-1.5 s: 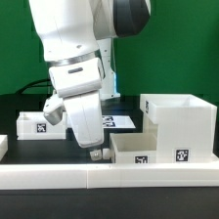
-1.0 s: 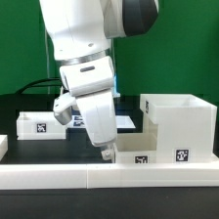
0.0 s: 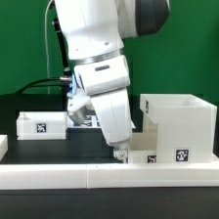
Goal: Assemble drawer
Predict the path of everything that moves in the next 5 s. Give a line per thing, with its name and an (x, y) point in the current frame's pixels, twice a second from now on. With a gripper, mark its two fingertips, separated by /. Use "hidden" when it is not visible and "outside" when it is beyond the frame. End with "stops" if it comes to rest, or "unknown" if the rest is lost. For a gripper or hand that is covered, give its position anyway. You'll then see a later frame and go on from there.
white drawer with knob: (147, 150) (156, 150) (164, 150) stops
gripper: (121, 156)/(116, 142) (126, 156)/(120, 141) (139, 155)/(131, 141) (141, 155)/(133, 140) (120, 155)/(115, 139) (94, 145)/(95, 131) (77, 127)/(82, 116) (73, 130)/(88, 117) (65, 127)/(90, 116) (60, 121)/(90, 114) (61, 121)/(92, 116)

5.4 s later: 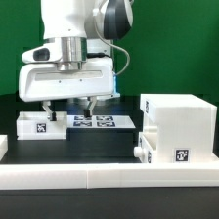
white drawer with knob: (42, 126) (42, 126) (42, 126) (42, 126) (42, 126) (44, 126) (48, 127) (62, 122) (71, 119) (74, 120) (80, 120)
gripper: (54, 120)/(83, 117) (50, 116)/(79, 113) (52, 116)/(80, 114) (52, 124)/(79, 121) (48, 128)/(75, 126) (55, 128)/(71, 127) (64, 128)/(66, 127) (83, 123)/(84, 123) (87, 117)/(89, 116) (87, 118)/(89, 117) (85, 117)/(86, 116)

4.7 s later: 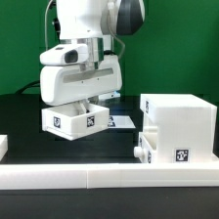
white drawer with knob: (76, 120) (82, 121) (89, 121) (97, 122) (106, 123) (109, 124) (118, 125) (120, 126) (121, 126) stops
gripper: (86, 118)/(87, 117) (84, 117)/(85, 117) (86, 119)/(86, 118) (86, 119)/(86, 118) (95, 121)/(95, 120) (95, 122)/(95, 121) (104, 124)/(104, 123) (104, 125)/(104, 124) (105, 125)/(105, 125) (108, 125)/(107, 124) (108, 126)/(108, 125)

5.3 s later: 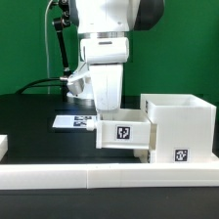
white drawer with knob: (121, 128) (123, 129) (125, 129) (123, 130) (127, 130) (129, 130) (128, 130) (127, 130) stops
gripper: (108, 126)/(107, 126) (108, 126)/(108, 126) (110, 126)/(110, 126) (109, 127)/(109, 126) (110, 127)/(110, 126) (116, 127)/(116, 127) (115, 127)/(114, 127) (115, 127)/(114, 127) (112, 127)/(112, 127) stops

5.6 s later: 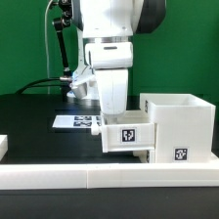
white drawer with knob: (126, 131) (128, 131) (130, 131) (131, 131) stops
gripper: (111, 129)/(111, 128) (112, 130)/(112, 129) (114, 130)/(114, 129) (116, 130)/(115, 129) (114, 130)/(113, 129) (117, 130)/(117, 130) (118, 131)/(118, 130) (119, 131)/(118, 127) (116, 118)/(114, 111) (91, 103)/(92, 97) (91, 113)/(91, 106)

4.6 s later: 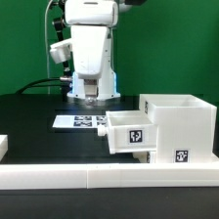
white drawer with knob: (132, 132) (132, 132) (132, 132) (132, 132) (132, 132) (134, 132) (142, 130) (147, 129) (147, 131) (153, 131) (165, 131)
gripper: (91, 103)/(92, 97) (91, 118)/(91, 109) (88, 121)/(88, 113) (76, 130)/(75, 120) (100, 134)/(95, 124) (99, 135)/(94, 124) (121, 135)/(113, 124) (120, 135)/(112, 124) (114, 140)/(107, 129) (126, 141)/(119, 129) (140, 140)/(132, 128)

